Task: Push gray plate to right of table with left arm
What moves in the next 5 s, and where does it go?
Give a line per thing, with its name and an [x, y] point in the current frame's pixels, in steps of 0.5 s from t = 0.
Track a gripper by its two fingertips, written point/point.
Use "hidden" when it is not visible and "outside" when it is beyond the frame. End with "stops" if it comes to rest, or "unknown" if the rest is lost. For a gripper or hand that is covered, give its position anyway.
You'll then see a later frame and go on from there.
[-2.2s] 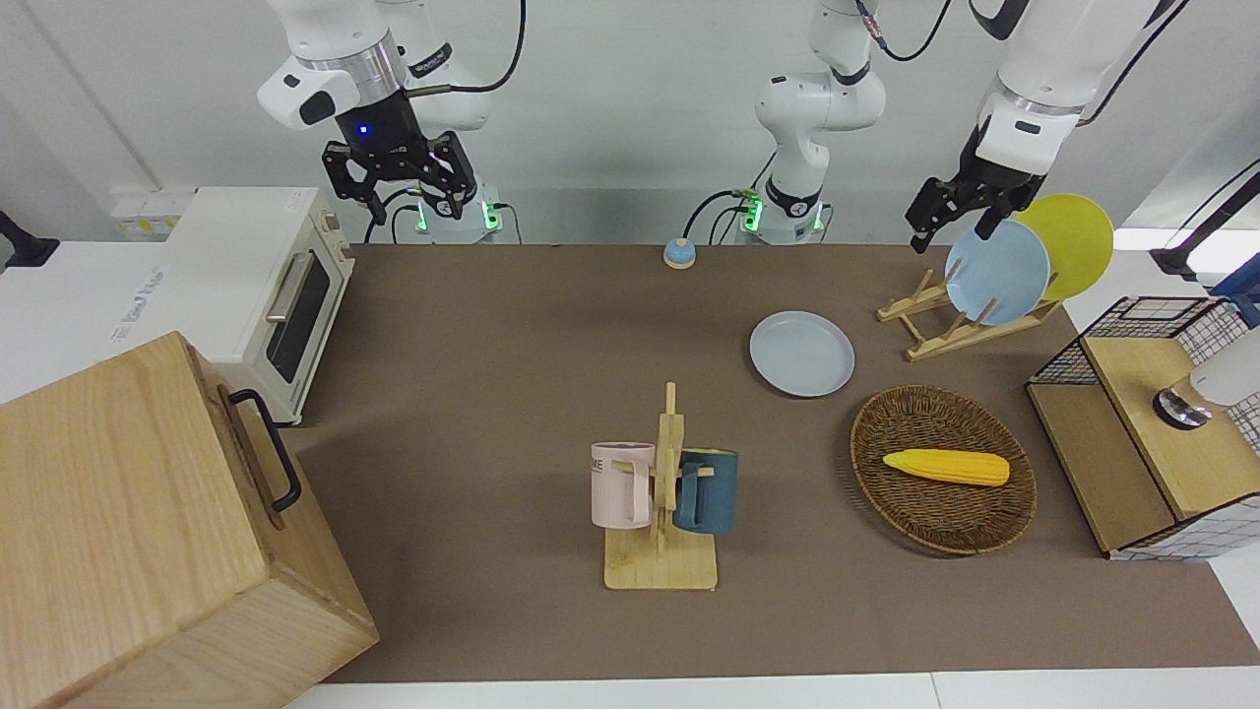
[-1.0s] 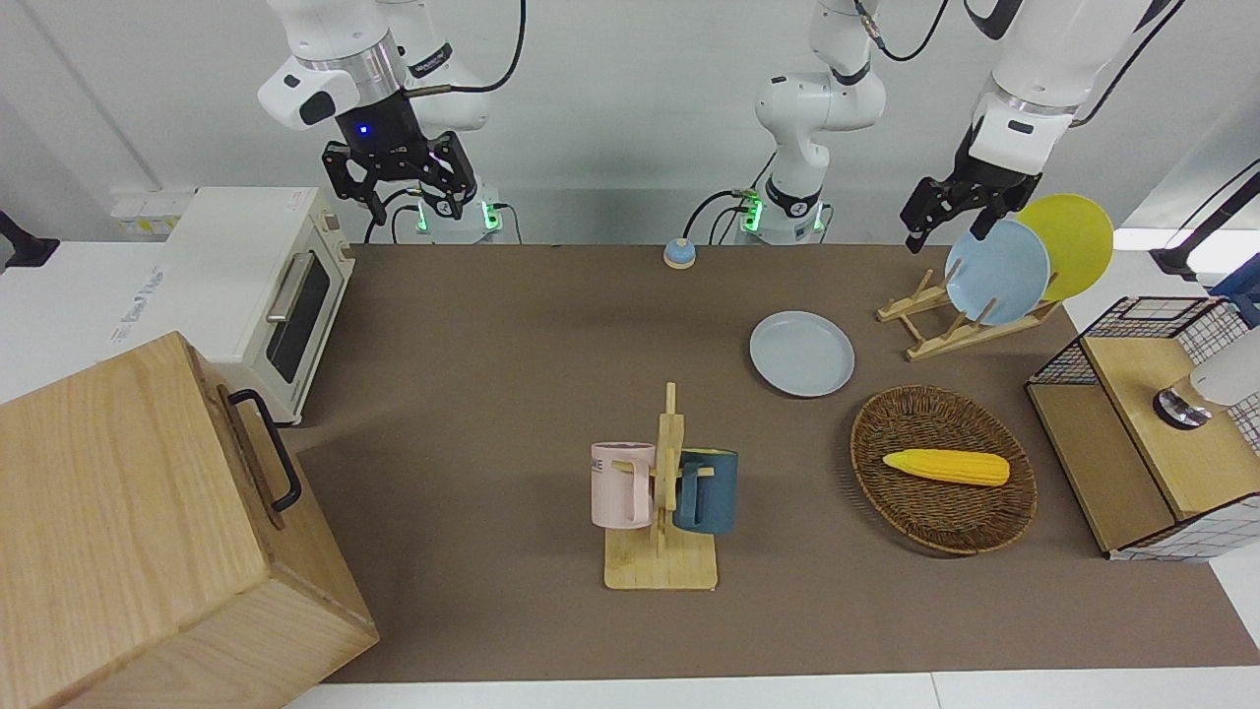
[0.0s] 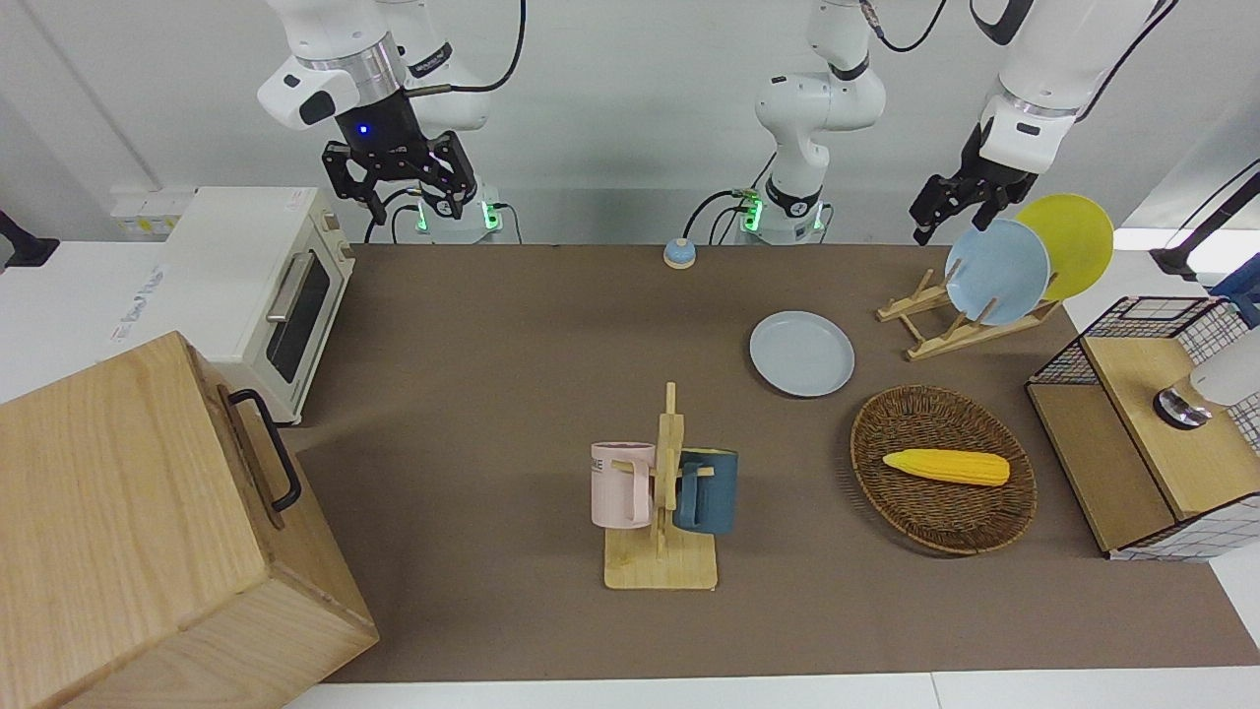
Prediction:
gray plate: [801, 353] [801, 353] [801, 353] [801, 353] [801, 353] [796, 351] [791, 349] [771, 350] [738, 351] [709, 349] [685, 349]
robot's left gripper: [921, 240]/[976, 225] [919, 261]/[973, 249] [926, 287]/[976, 279] [875, 308]/[919, 300] [827, 332]/[865, 324] [832, 335]/[848, 331] [834, 336]/[836, 335] [815, 338]/[816, 337] [781, 336]/[782, 336] [750, 333]/[750, 332] [723, 330]/[724, 330]

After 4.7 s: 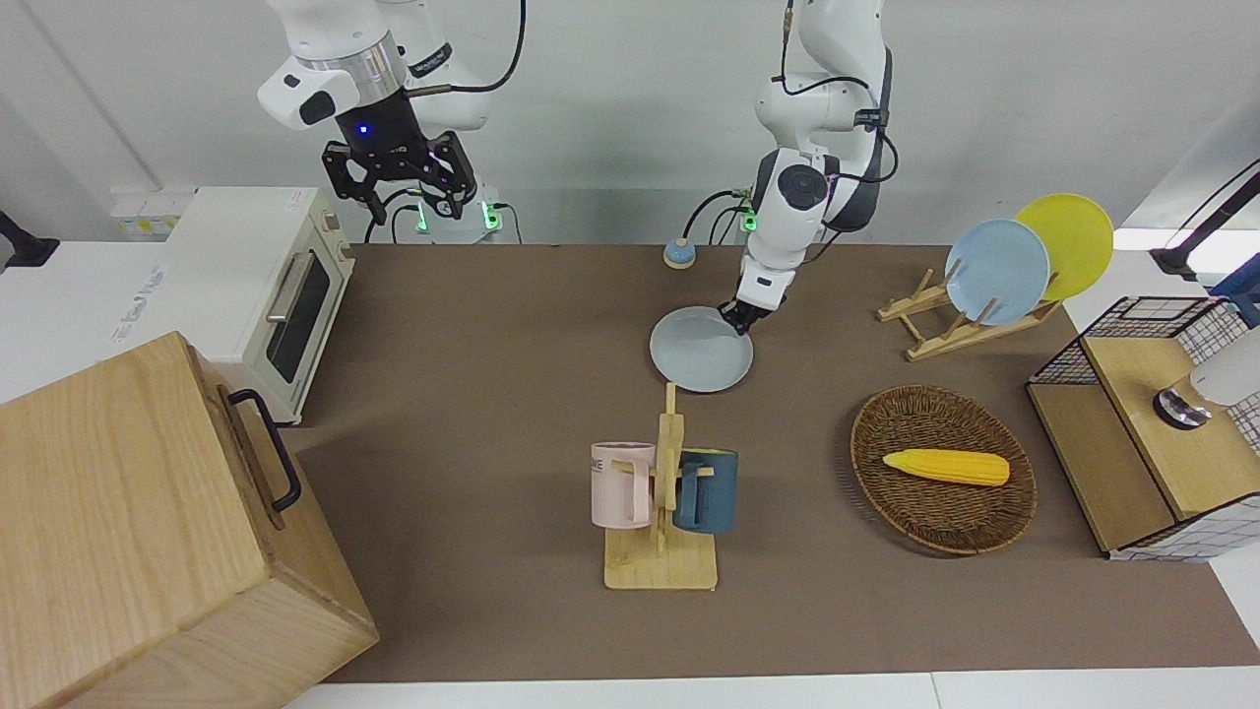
gray plate: [701, 349] [677, 349] [644, 346] [610, 344] [587, 344] [575, 346] stops
robot's left gripper: [741, 332]/[742, 331] [716, 330]/[718, 330] [685, 330]/[686, 329] [649, 324]/[650, 324] [628, 326]/[630, 325] [616, 328]/[617, 328] [607, 333]/[626, 327] [622, 341]/[665, 330] [682, 349]/[727, 335] [741, 349]/[788, 335] [822, 331]/[872, 318]

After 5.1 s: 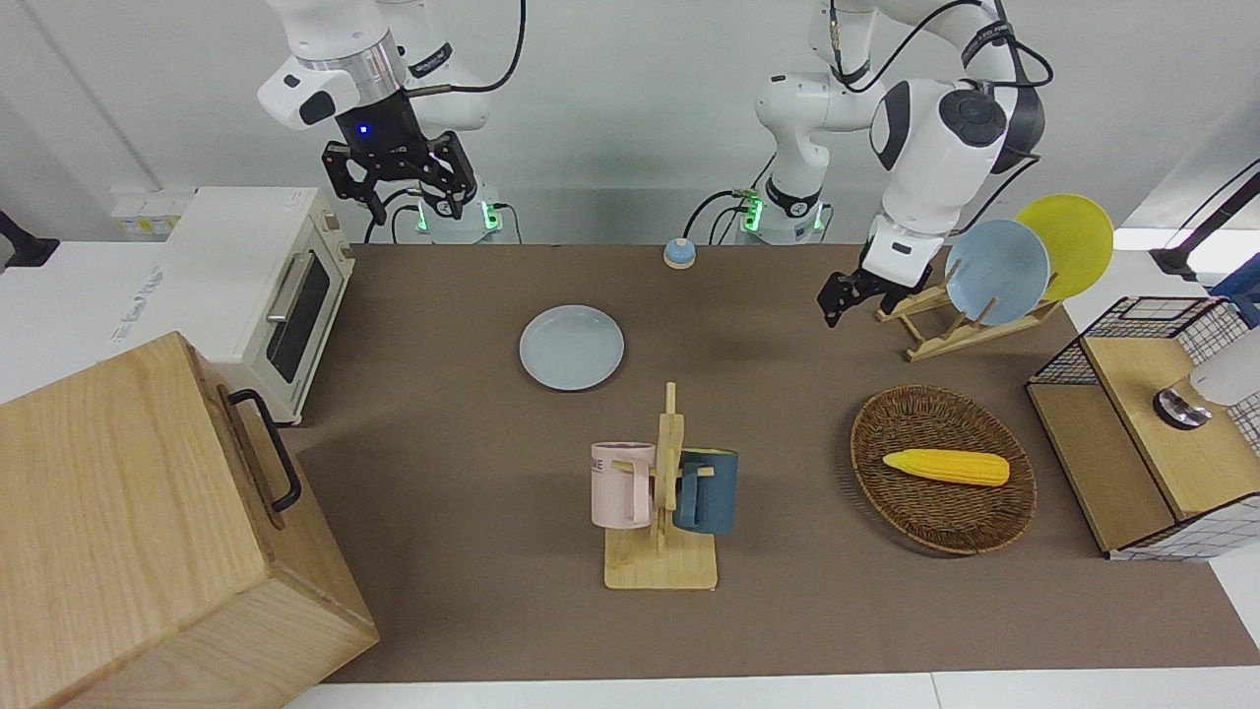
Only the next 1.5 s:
robot's left gripper: [834, 321]/[885, 309] [885, 279]/[939, 267] [901, 231]/[960, 224] [912, 206]/[973, 200]

